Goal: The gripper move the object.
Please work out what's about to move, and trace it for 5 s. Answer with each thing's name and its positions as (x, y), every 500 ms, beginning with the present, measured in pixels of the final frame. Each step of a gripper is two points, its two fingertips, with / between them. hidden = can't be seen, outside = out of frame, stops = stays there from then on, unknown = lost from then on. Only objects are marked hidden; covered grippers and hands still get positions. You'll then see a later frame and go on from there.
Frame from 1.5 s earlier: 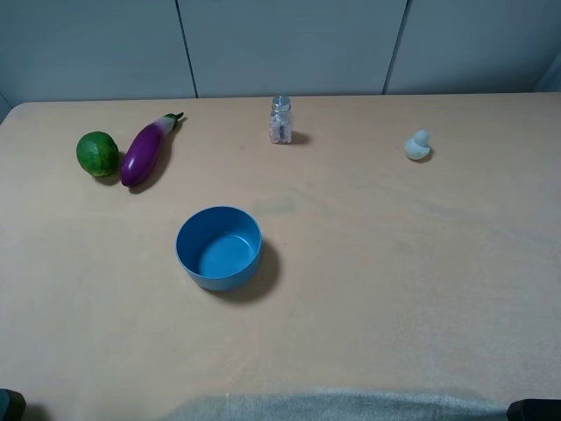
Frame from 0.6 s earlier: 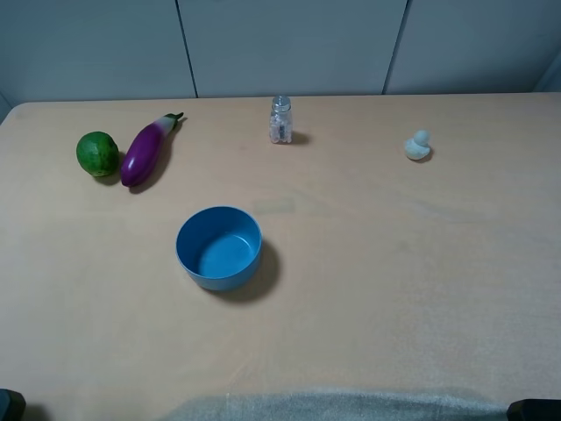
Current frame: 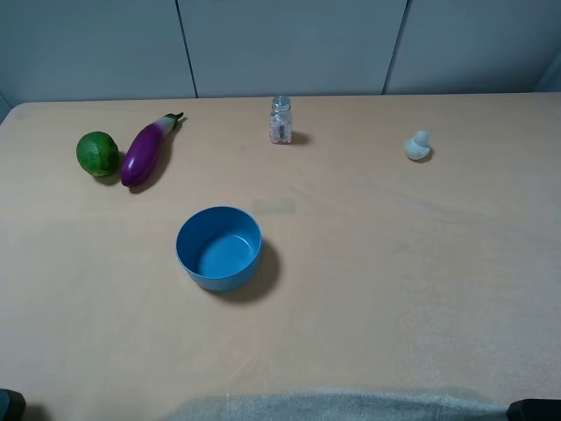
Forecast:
black robot gripper: outside outside outside (518, 100)/(550, 99) (444, 70)/(493, 65) (369, 40)/(436, 32) (328, 62)/(390, 51) (287, 87)/(343, 72) (263, 107)/(315, 89) (263, 120)/(312, 102) (263, 132)/(310, 114)

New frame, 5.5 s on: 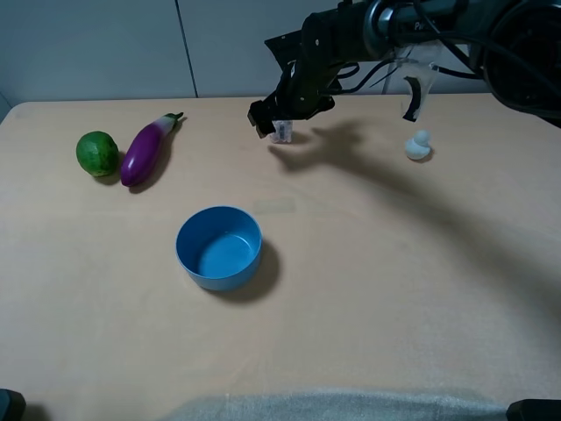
small clear bottle with silver cap: (280, 120) (280, 120) (280, 120) (281, 120) (283, 119) (285, 118) (285, 103) (287, 68) (277, 52) (243, 76) (235, 85)
black robot gripper: (261, 137)/(307, 118) (261, 137)/(306, 118) (264, 146)/(307, 127) (268, 144)/(303, 128) (273, 140)/(298, 129) (275, 139)/(296, 129) (275, 124)/(297, 114) (275, 89)/(299, 78) (264, 75)/(290, 63) (229, 101)/(258, 87) (220, 112)/(251, 93)

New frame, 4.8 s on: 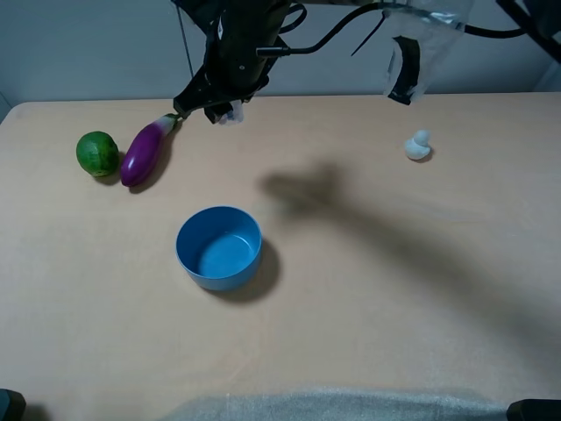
small clear bottle with silver cap: (228, 96) (247, 68) (302, 39) (394, 39) (473, 78) (476, 92) (479, 105) (470, 125) (464, 142) (465, 148) (462, 152)
black robot gripper: (213, 123)/(243, 105) (231, 96)/(262, 75) (283, 67)/(317, 48) (372, 65)/(408, 49) (446, 101)/(483, 89) (449, 112)/(486, 103) (452, 123)/(488, 118) (445, 141)/(479, 137) (440, 156)/(472, 153) (441, 163)/(474, 160) (439, 167)/(471, 164)

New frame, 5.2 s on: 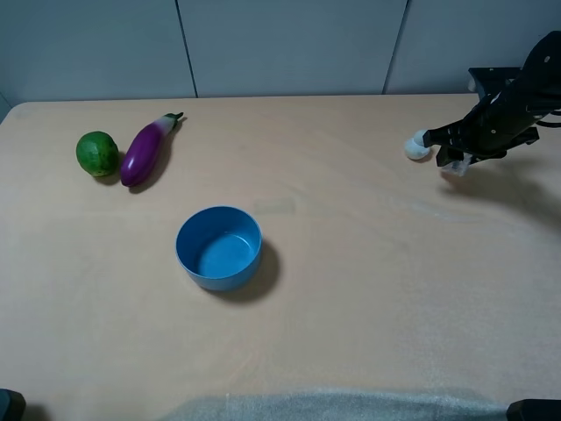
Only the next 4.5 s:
black robot gripper: (439, 167)/(471, 163) (438, 167)/(471, 163) (426, 166)/(477, 164) (428, 156)/(483, 153) (461, 97)/(521, 95) (498, 40)/(559, 39) outside outside outside outside

